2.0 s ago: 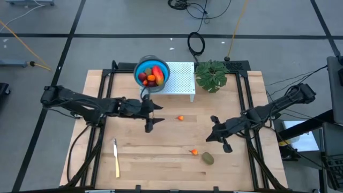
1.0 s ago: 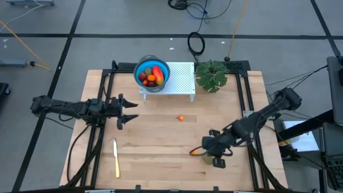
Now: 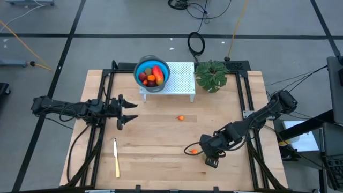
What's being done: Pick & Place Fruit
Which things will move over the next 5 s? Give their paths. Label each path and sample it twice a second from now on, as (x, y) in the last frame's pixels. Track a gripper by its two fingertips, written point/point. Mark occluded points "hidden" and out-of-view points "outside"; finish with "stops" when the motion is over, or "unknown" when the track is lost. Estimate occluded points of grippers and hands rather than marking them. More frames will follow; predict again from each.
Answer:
brown-green kiwi: (208, 158) (208, 158) (208, 158) (208, 158) (208, 158) hidden hidden hidden (185, 124) (182, 110) (182, 108)
robot's left gripper: (138, 106)/(138, 116) (138, 106)/(138, 116) (138, 106)/(138, 116) (138, 106)/(138, 116) (138, 106)/(138, 116) (138, 107)/(138, 116) (138, 107)/(138, 117) (138, 107)/(138, 117) (138, 105)/(138, 114) (138, 102)/(137, 108) (145, 101)/(145, 106)
robot's right gripper: (209, 158)/(211, 153) (208, 161)/(211, 151) (209, 161)/(212, 152) (207, 162)/(210, 153) (207, 161)/(210, 152) (207, 162)/(212, 154) (207, 161)/(210, 154) (195, 154)/(198, 149) (180, 125)/(181, 119) (178, 112)/(180, 103) (178, 112)/(179, 102)

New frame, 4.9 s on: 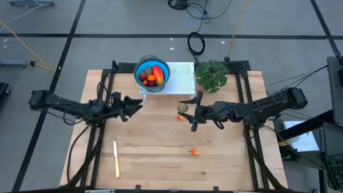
brown-green kiwi: (182, 108) (181, 107) (181, 106) (181, 103) (181, 101) (178, 102) (176, 103) (175, 104) (174, 105) (170, 103) (163, 94)
robot's left gripper: (143, 101)/(143, 106) (157, 103)/(158, 112) (170, 107)/(172, 118) (173, 101)/(179, 111) (172, 98)/(178, 108) (172, 98)/(178, 108) (172, 98)/(178, 108) (173, 100)/(177, 107) (173, 104)/(176, 111) (168, 102)/(173, 109) (160, 93)/(166, 99)
robot's right gripper: (178, 112)/(180, 102) (177, 112)/(179, 102) (176, 107)/(178, 101) (177, 103)/(179, 99) (177, 99)/(180, 95) (172, 101)/(174, 98) (172, 101)/(174, 98) (171, 102)/(174, 97) (171, 102)/(175, 95) (175, 98)/(179, 90) (185, 97)/(187, 92)

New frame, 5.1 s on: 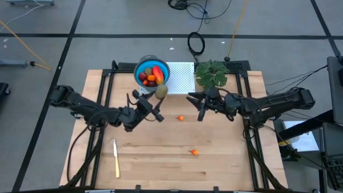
brown-green kiwi: (161, 92) (156, 81) (151, 71) (150, 70) (152, 71) (152, 70) (149, 65) stops
robot's left gripper: (159, 90)/(165, 96) (153, 80)/(159, 85) (149, 71)/(154, 76) (147, 68)/(151, 74) (149, 70)/(152, 75) (150, 69)/(153, 74) (147, 64)/(150, 69) (148, 64)/(152, 69) (147, 64)/(151, 69) (145, 62)/(151, 69) (139, 65)/(145, 70)
robot's right gripper: (187, 97)/(188, 94) (199, 103)/(199, 103) (208, 102)/(208, 102) (209, 103)/(209, 103) (216, 102)/(216, 101) (221, 103)/(221, 103) stops

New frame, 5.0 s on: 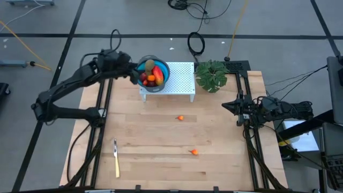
small orange fruit with stem: (194, 152) (194, 152) (194, 152) (194, 152) (194, 152) (194, 152) (194, 152) (194, 152) (194, 152) (193, 151) (187, 146)
robot's left gripper: (139, 65)/(145, 70) (146, 86)/(148, 89) (151, 103)/(151, 103) (143, 107)/(143, 107) (134, 108)/(134, 108) (131, 110)/(131, 110) stops
robot's right gripper: (221, 105)/(221, 105) (217, 112)/(217, 112) (209, 122)/(209, 122) (203, 143)/(203, 143) (196, 152)/(196, 152) (194, 155)/(194, 152) (199, 158)/(197, 150) (196, 155)/(195, 147) (194, 157)/(194, 149) (194, 156)/(194, 149) (192, 154)/(192, 150)

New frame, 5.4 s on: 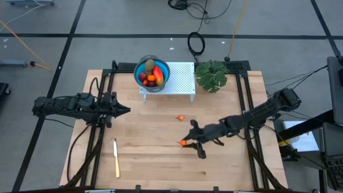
small orange fruit with stem: (183, 143) (176, 128) (175, 119) (175, 116) (174, 113) (174, 111) (175, 111) (175, 112) (172, 107) (168, 95) (163, 84)
robot's left gripper: (131, 110)/(131, 111) (135, 108)/(135, 109) (147, 106)/(147, 107) (160, 104)/(159, 111) (171, 104)/(171, 115) (176, 105)/(177, 115) (176, 108)/(176, 111) (176, 110)/(176, 112) (176, 110)/(176, 111) (171, 94)/(171, 95) (166, 78)/(166, 79)
robot's right gripper: (182, 146)/(182, 142) (175, 132)/(174, 126) (173, 122)/(173, 116) (172, 114)/(172, 108) (172, 113)/(172, 107) (172, 113)/(172, 107) (172, 113)/(172, 107) (172, 114)/(172, 108) (172, 114)/(172, 104) (175, 116)/(175, 107) (187, 111)/(187, 109)

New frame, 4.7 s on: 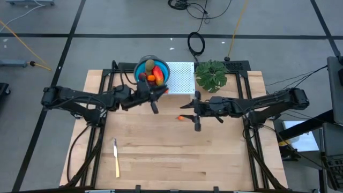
small orange fruit with stem: (166, 91) (160, 81) (153, 77) (153, 78) hidden hidden (156, 83) stops
robot's left gripper: (168, 87)/(168, 88) (164, 74)/(164, 75) (158, 68)/(159, 69) (161, 73)/(161, 74) (161, 75)/(162, 76) (161, 77)/(161, 78) (157, 72)/(161, 77) (149, 73)/(152, 77) (142, 85)/(142, 85) (137, 94)/(137, 94) (132, 100)/(132, 100)
robot's right gripper: (180, 115)/(180, 108) (191, 110)/(191, 110) (200, 109)/(200, 109) (206, 107)/(206, 107) (206, 107)/(206, 107) (206, 107)/(206, 107) (206, 106)/(206, 106) (199, 111)/(199, 110) (190, 116)/(190, 116) (182, 119)/(182, 118) (177, 124)/(177, 120)

